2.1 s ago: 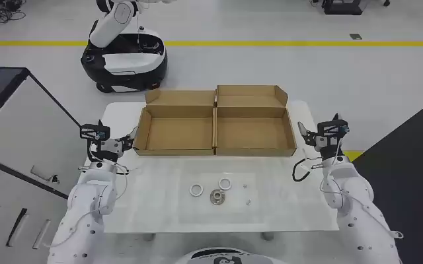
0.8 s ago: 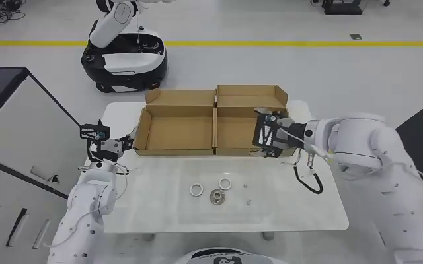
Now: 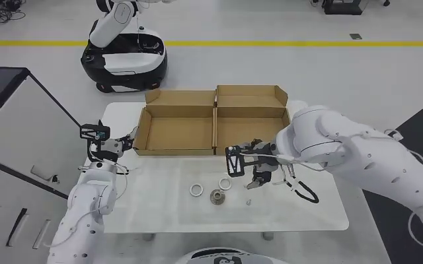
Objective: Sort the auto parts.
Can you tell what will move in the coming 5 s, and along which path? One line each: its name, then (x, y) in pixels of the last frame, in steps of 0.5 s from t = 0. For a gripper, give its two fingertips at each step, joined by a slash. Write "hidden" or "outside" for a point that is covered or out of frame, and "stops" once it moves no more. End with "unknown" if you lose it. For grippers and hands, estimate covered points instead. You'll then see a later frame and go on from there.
robot's right gripper: (250, 191)/(243, 145) (259, 197)/(249, 155) (253, 207)/(243, 164) (251, 208)/(243, 169) (249, 202)/(246, 183) (252, 210)/(249, 190) (253, 213)/(250, 193) (252, 213)/(249, 192) (251, 213)/(248, 193) (251, 212)/(248, 194) (249, 209)/(248, 196)

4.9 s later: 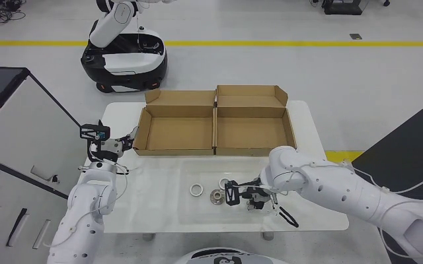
small silver bolt: (249, 203) (249, 203) (246, 198) (245, 185) (250, 167) (259, 148) (251, 144) (238, 147) (247, 142) (271, 134) (287, 133)
robot's right gripper: (250, 210)/(248, 195) (248, 201)/(248, 201) (247, 193)/(247, 192) (246, 181)/(246, 180) (249, 163)/(249, 163) (262, 144)/(262, 144) (254, 139)/(254, 138) (241, 142)/(241, 142) (247, 136)/(247, 136) (277, 125)/(277, 125) (282, 123)/(281, 122)

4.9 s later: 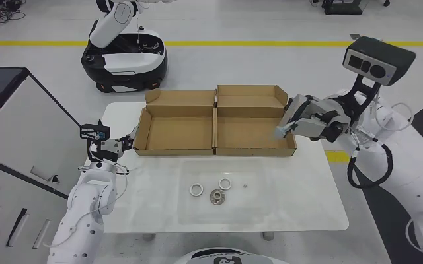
small silver bolt: (282, 131) (311, 141) (322, 148) (302, 152) (283, 156) (285, 159) (291, 161) (295, 162) (289, 156) (285, 124) (293, 108)
robot's right gripper: (282, 123)/(281, 122) (304, 127)/(303, 127) (287, 132)/(286, 131) (330, 150)/(329, 149) (300, 149)/(299, 149) (272, 147)/(271, 147) (289, 152)/(288, 152) (289, 152)/(288, 152) (289, 152)/(288, 152) (283, 115)/(283, 115) (297, 107)/(297, 106)

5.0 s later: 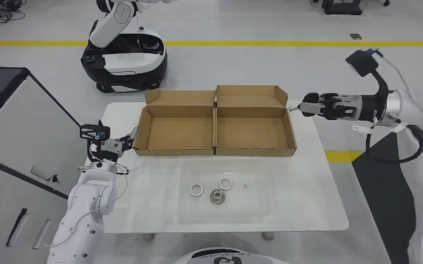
small silver bolt: (293, 108) (278, 92) (276, 114) (267, 124) (269, 129) (268, 129) (266, 131) stops
robot's right gripper: (297, 107)/(297, 106) (281, 89)/(281, 89) (278, 110)/(279, 110) (268, 123)/(268, 123) (269, 130)/(269, 130) (270, 124)/(271, 123) (266, 127)/(266, 127) (266, 132)/(266, 132) (259, 139)/(272, 118) (255, 127)/(267, 103) (244, 117)/(253, 90)

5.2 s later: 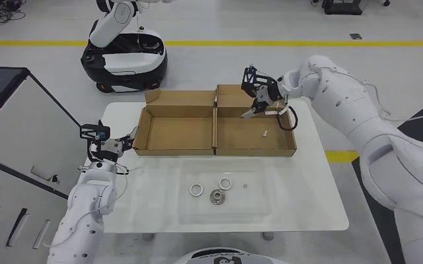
robot's right gripper: (242, 120)/(248, 91) (250, 140)/(247, 104) (262, 161)/(252, 121) (261, 164)/(252, 124) (255, 175)/(249, 132) (245, 190)/(245, 148) (240, 196)/(241, 157) (239, 200)/(241, 161) (241, 203)/(243, 166) (246, 200)/(248, 176) (247, 198)/(249, 179)

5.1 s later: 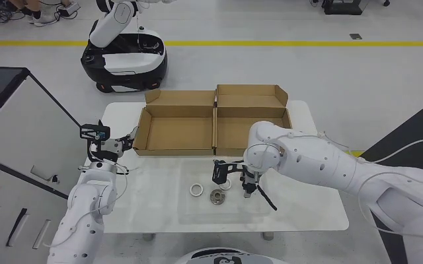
robot's right gripper: (247, 198)/(249, 179) (247, 203)/(249, 173) (245, 203)/(249, 166) (247, 202)/(250, 168) (245, 193)/(247, 176) (244, 190)/(246, 177) (245, 190)/(247, 179) (245, 189)/(247, 181) (246, 184)/(246, 183) (246, 179)/(246, 179) (244, 173)/(244, 172)

